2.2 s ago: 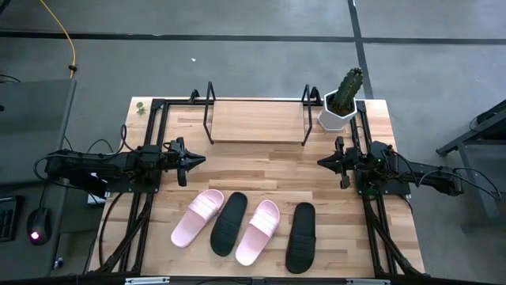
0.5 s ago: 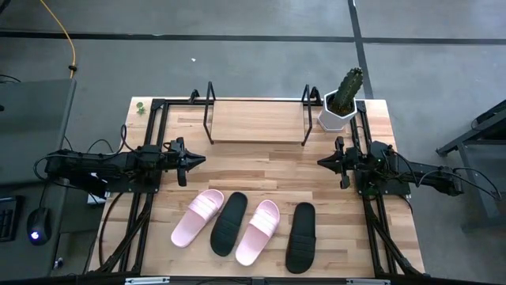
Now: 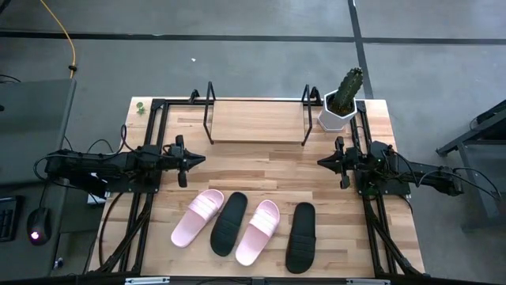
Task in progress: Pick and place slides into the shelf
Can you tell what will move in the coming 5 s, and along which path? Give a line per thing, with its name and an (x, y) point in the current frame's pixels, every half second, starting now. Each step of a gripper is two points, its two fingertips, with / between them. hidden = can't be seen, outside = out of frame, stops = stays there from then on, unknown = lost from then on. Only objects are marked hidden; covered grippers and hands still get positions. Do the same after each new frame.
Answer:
robot's left gripper: (205, 158)/(206, 159) (205, 158)/(206, 159) (205, 158)/(206, 159) (206, 158)/(206, 159) (203, 158)/(203, 159) (197, 152)/(197, 153) (205, 153)/(205, 154) (215, 162)/(214, 163) (207, 195)/(206, 196) (212, 211)/(211, 212) (215, 213)/(214, 214)
robot's right gripper: (317, 163)/(317, 162) (317, 163)/(317, 162) (317, 163)/(317, 162) (317, 163)/(317, 162) (321, 159)/(321, 158) (332, 156)/(332, 155) (325, 157)/(324, 157) (312, 173)/(311, 173) (302, 202)/(301, 201) (305, 225)/(304, 223) (306, 233)/(304, 228)

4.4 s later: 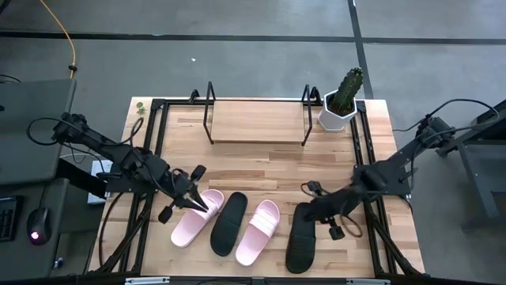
robot's left gripper: (209, 210)/(208, 211) (215, 213)/(214, 214) (215, 213)/(214, 214) (215, 213)/(214, 214) (215, 213)/(214, 214) (215, 212)/(214, 213) stops
robot's right gripper: (303, 223)/(302, 222) (306, 232)/(305, 229) (306, 237)/(304, 231) (303, 236)/(301, 227) (302, 235)/(300, 225) (305, 245)/(303, 235) (304, 242)/(302, 233) (301, 245)/(298, 237) (302, 249)/(300, 241) (303, 252)/(301, 243) (302, 254)/(299, 245)

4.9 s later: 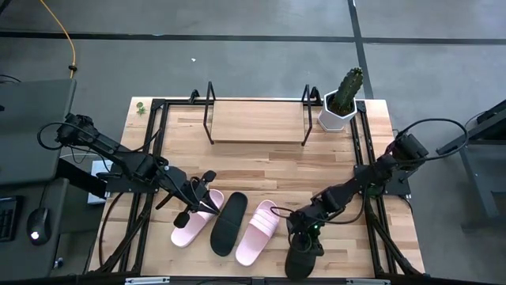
black slide sandal: (303, 244) (303, 243) (303, 242) (303, 237) (301, 211) (299, 188) (298, 171) (298, 155) (296, 140) (293, 127) (293, 124)
robot's left gripper: (219, 213)/(218, 214) (219, 213)/(218, 214) (219, 212)/(219, 213) (224, 204)/(224, 205) (227, 200)/(226, 201) (227, 200)/(227, 201) (228, 196)/(228, 197) stops
robot's right gripper: (301, 254)/(299, 245) (301, 257)/(299, 249) (300, 253)/(300, 252) (300, 244)/(300, 244) (301, 223)/(301, 223) (299, 204)/(299, 204) (297, 187)/(297, 187) (298, 169)/(298, 169) (291, 148)/(291, 148) (294, 139)/(294, 139) (291, 136)/(291, 136)

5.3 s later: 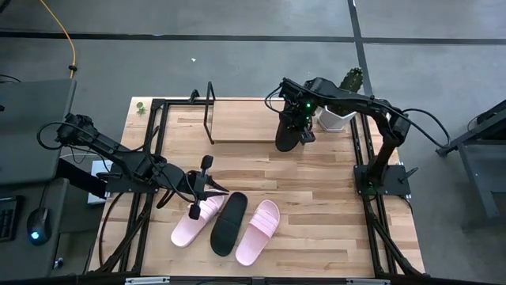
robot's right gripper: (291, 134)/(291, 134) (293, 130)/(293, 130) (291, 131)/(291, 131) (291, 127)/(291, 127) (290, 127)/(290, 125) (289, 125)/(288, 119) (289, 123)/(289, 116) (276, 125)/(275, 119) (269, 122)/(269, 121) (268, 122)/(268, 122) (275, 121)/(275, 121)

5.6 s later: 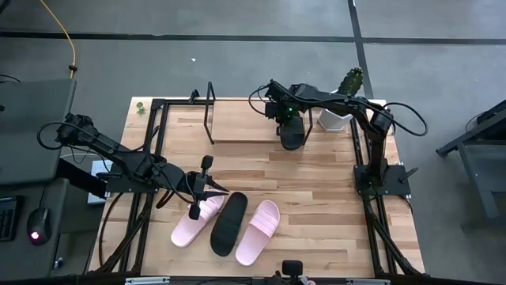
robot's left gripper: (229, 193)/(229, 194) (229, 192)/(229, 193) (229, 192)/(229, 193) (227, 193)/(226, 194) (224, 198)/(224, 199) (223, 211)/(222, 212) (213, 225)/(213, 226) (218, 228)/(217, 229) (216, 248)/(216, 250) (219, 241)/(216, 249) (222, 235)/(219, 242)
robot's right gripper: (278, 120)/(278, 120) (272, 121)/(272, 121) (264, 134)/(264, 134) (258, 150)/(258, 150) (256, 164)/(256, 164) (253, 175)/(253, 175) (250, 183)/(250, 183) (248, 187)/(248, 187) (249, 192)/(249, 192) stops

